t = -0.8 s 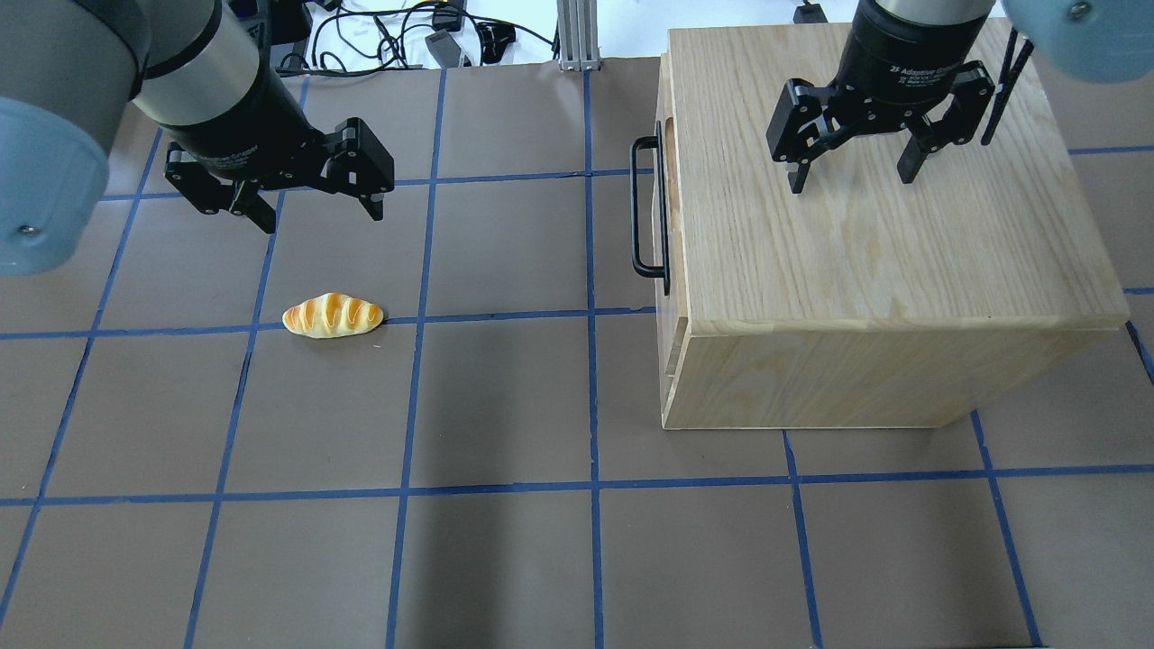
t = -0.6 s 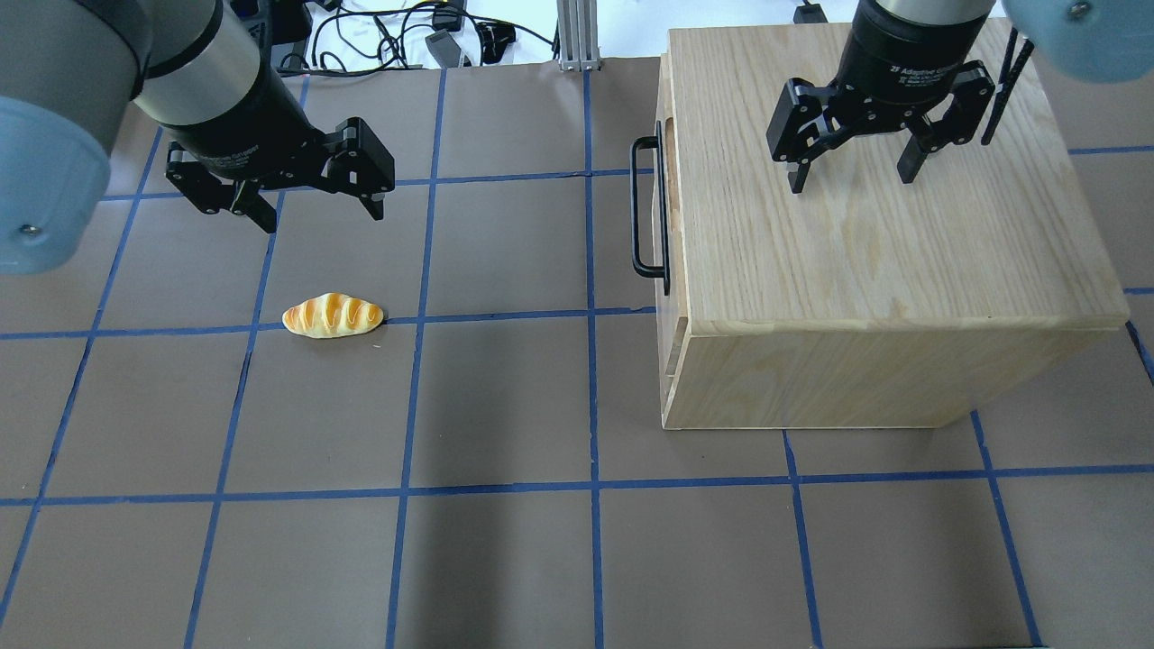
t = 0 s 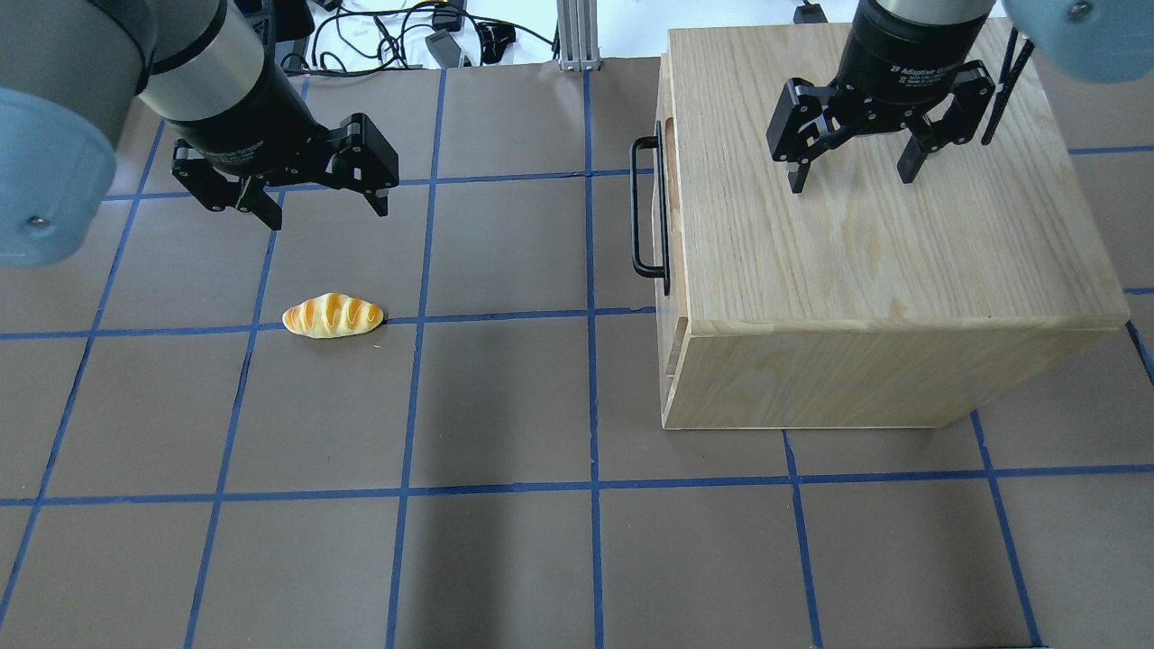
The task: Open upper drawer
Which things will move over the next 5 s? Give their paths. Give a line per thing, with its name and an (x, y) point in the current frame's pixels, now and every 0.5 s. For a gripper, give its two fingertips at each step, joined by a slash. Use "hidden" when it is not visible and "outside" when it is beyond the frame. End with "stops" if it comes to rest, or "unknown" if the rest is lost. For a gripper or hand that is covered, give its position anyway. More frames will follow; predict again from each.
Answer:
wooden upper drawer with black handle: (829, 211) (829, 211) (829, 211) (829, 211) (826, 211) (790, 212) (745, 213) (661, 215) (623, 216) (613, 216) (613, 216)
robot's left gripper: (326, 197)/(412, 187) (397, 176)/(476, 162) (513, 188)/(588, 172) (576, 200)/(649, 182) (590, 209)/(662, 193) (585, 210)/(655, 200) (512, 193)/(577, 181) (442, 185)/(504, 167) (408, 183)/(468, 164) (389, 176)/(453, 157) (337, 207)/(415, 192)

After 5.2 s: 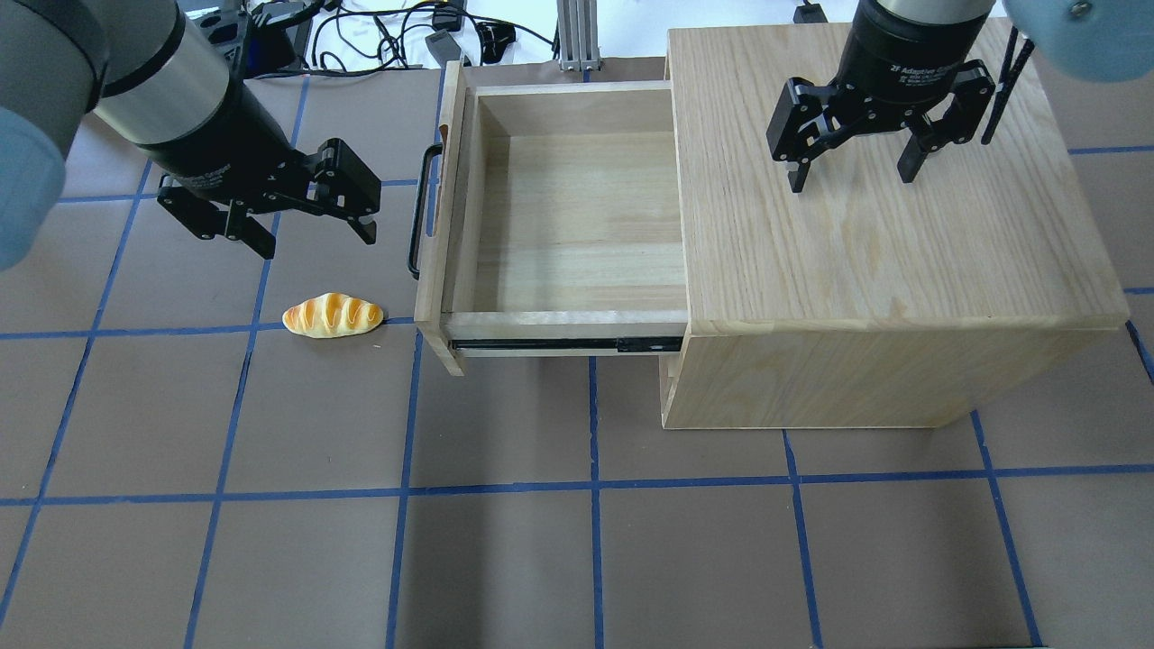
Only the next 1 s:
robot's left gripper: (320, 222)/(402, 211) (295, 214)/(380, 205) (296, 200)/(380, 192)

